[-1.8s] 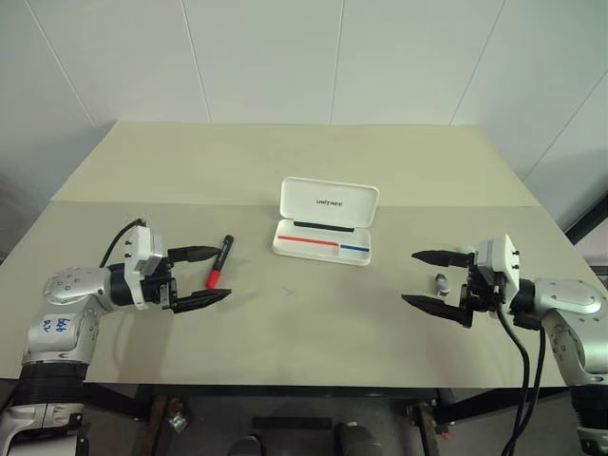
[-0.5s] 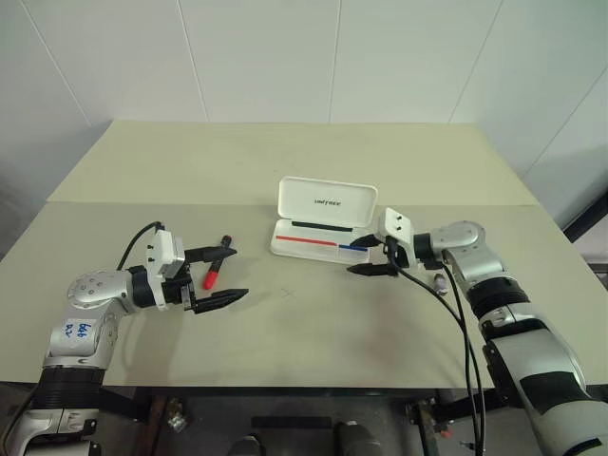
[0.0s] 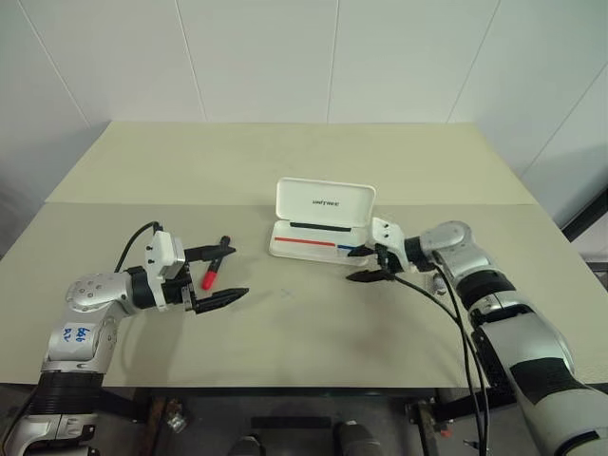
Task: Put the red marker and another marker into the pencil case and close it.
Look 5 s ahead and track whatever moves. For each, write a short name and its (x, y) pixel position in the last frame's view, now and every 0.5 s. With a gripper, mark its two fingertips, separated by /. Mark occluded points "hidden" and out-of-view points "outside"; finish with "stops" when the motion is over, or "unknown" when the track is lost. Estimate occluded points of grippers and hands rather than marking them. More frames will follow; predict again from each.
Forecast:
white pencil case: (322, 221) (308, 222) (309, 233) (323, 254) (324, 265) (325, 269) (325, 269) (326, 269) (332, 269) (341, 270) (343, 270)
black marker with red cap: (216, 263) (212, 264) (213, 264) (217, 262) (219, 262) (219, 262) (219, 262) (220, 262) (227, 260) (236, 259) (240, 258)
left gripper: (237, 249)/(250, 289) (237, 247)/(250, 286) (237, 245)/(250, 285) (237, 246)/(250, 285) (238, 245)/(251, 284) (238, 245)/(251, 285) (222, 255)/(240, 292) (204, 265)/(229, 296) (200, 268)/(231, 288) (220, 262)/(244, 274) (230, 263)/(241, 269)
right gripper: (347, 255)/(345, 277) (335, 257)/(334, 271) (338, 270)/(336, 279) (352, 294)/(350, 303) (354, 306)/(352, 314) (349, 304)/(352, 330) (353, 281)/(358, 321) (371, 257)/(371, 305) (391, 242)/(384, 291) (390, 242)/(381, 291) (391, 237)/(381, 285)

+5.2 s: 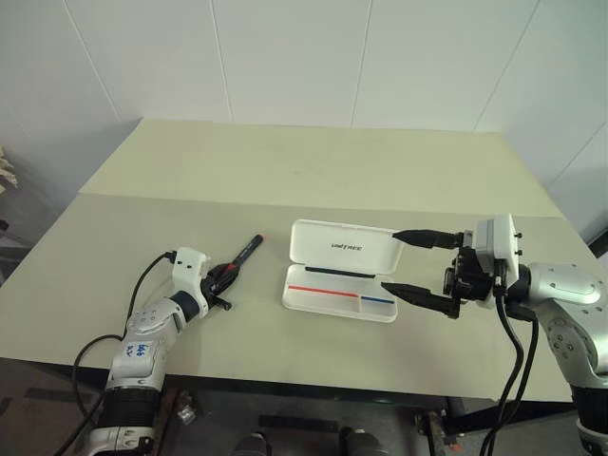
black marker with red cap: (241, 257) (233, 244) (255, 255) (307, 271) (321, 275) (327, 278) (330, 279) (327, 279) stops
pale blue and green marker: hidden hidden hidden hidden hidden hidden (500, 275) (496, 274) (492, 273) (489, 273) (485, 273)
left gripper: (233, 264)/(239, 269) (222, 252)/(230, 257) (234, 258)/(240, 272) (288, 265)/(289, 280) (306, 262)/(306, 285) (316, 256)/(316, 290) (322, 245)/(323, 285) (307, 235)/(307, 278) (293, 225)/(291, 270) (284, 219)/(281, 266) (284, 219)/(281, 266)
right gripper: (391, 235)/(381, 283) (394, 240)/(385, 286) (401, 239)/(390, 284) (411, 243)/(396, 288) (421, 244)/(402, 288) (426, 243)/(405, 288) (437, 243)/(413, 285) (467, 254)/(440, 283) (498, 265)/(466, 281) (506, 276)/(476, 282) (499, 276)/(479, 279)

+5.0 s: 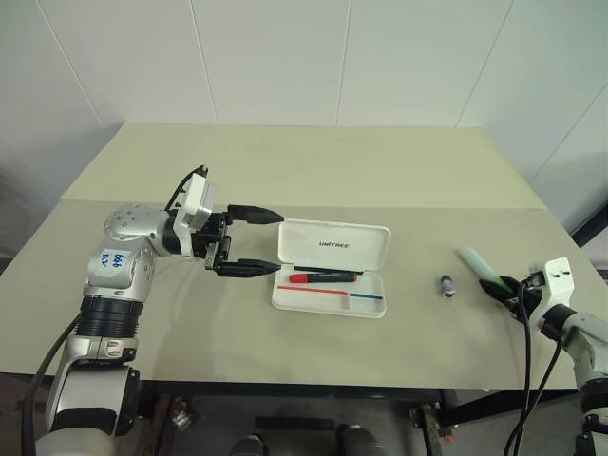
pale blue and green marker: (485, 273) (422, 230) (359, 262) (331, 284) (319, 288) (308, 293) (307, 295) (309, 299) stops
left gripper: (284, 219)/(281, 266) (267, 225)/(268, 269) (248, 242)/(249, 284) (238, 251)/(240, 293) (240, 256)/(242, 298) (241, 260)/(243, 303) (243, 261)/(245, 304) (245, 260)/(247, 303) (264, 259)/(264, 303) (286, 259)/(283, 305) (289, 259)/(285, 306)
right gripper: (499, 276)/(479, 279) (435, 229)/(419, 244) (369, 254)/(363, 275) (341, 274)/(336, 296) (329, 278)/(325, 299) (317, 282)/(314, 302) (313, 275)/(311, 302) (311, 262)/(310, 301) (365, 241)/(353, 277) (461, 246)/(427, 264) (474, 269)/(443, 274)

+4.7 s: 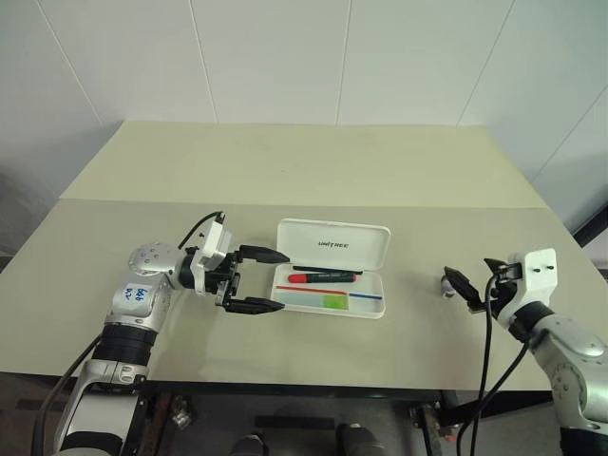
small gray-purple eraser: (447, 286) (448, 286) (438, 287) (411, 288) (384, 289) (373, 297) (371, 302) stops
left gripper: (290, 259)/(285, 306) (289, 259)/(284, 306) (288, 259)/(284, 306) (287, 259)/(283, 305) (285, 259)/(281, 305) (282, 258)/(280, 303) (280, 253)/(278, 299) (275, 250)/(275, 293) (267, 252)/(268, 275) (265, 232)/(265, 236) (273, 209)/(275, 213)
right gripper: (484, 258)/(444, 267) (467, 276)/(442, 279) (445, 286)/(431, 288) (416, 285)/(406, 292) (387, 284)/(380, 296) (376, 281)/(371, 300) (376, 269)/(371, 300) (381, 257)/(375, 296) (403, 243)/(391, 283) (399, 241)/(387, 280) (397, 247)/(385, 285)

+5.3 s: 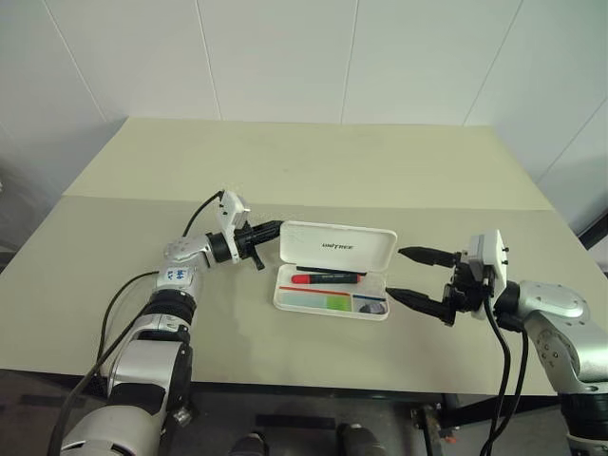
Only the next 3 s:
white pencil case: (334, 271) (338, 286) (337, 291) stops
left gripper: (287, 222)/(288, 227) (299, 240)/(299, 244) (309, 272)/(308, 275) (315, 296)/(314, 300) (311, 294)/(310, 298) (302, 270)/(302, 274) (247, 235)/(259, 265)
right gripper: (397, 251)/(385, 289) (415, 256)/(403, 294) (418, 259)/(403, 297) (416, 263)/(399, 300) (414, 260)/(396, 297) (410, 256)/(393, 292) (419, 245)/(404, 284)

